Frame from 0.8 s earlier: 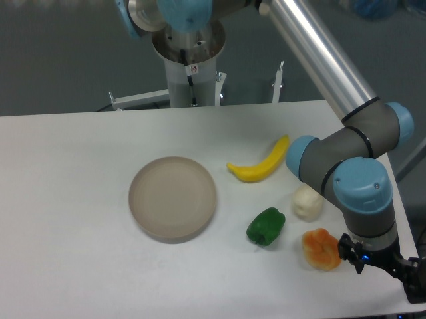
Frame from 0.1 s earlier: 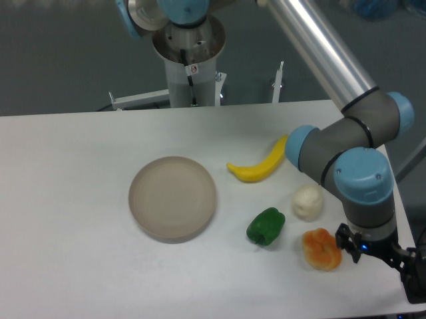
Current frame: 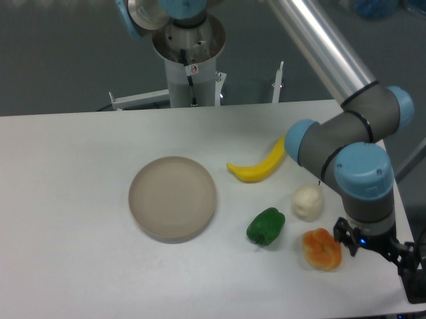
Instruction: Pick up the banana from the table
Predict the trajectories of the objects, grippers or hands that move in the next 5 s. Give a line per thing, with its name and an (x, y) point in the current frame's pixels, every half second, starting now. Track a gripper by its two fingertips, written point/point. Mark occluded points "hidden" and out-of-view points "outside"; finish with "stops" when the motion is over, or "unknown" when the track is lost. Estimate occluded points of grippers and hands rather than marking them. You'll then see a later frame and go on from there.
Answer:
yellow banana: (262, 165) (262, 165) (262, 165) (262, 165) (262, 165) (262, 165) (262, 165) (262, 165) (267, 166) (275, 168) (299, 180)
gripper: (404, 272)/(358, 254) (378, 215)/(336, 197) (339, 167)/(305, 149) (304, 158)/(275, 141) (293, 157)/(266, 141) (292, 163)/(264, 147) (286, 161)/(270, 152) (285, 161)/(271, 153) (284, 161)/(274, 155) (292, 160)/(283, 155) (328, 172)/(317, 167)

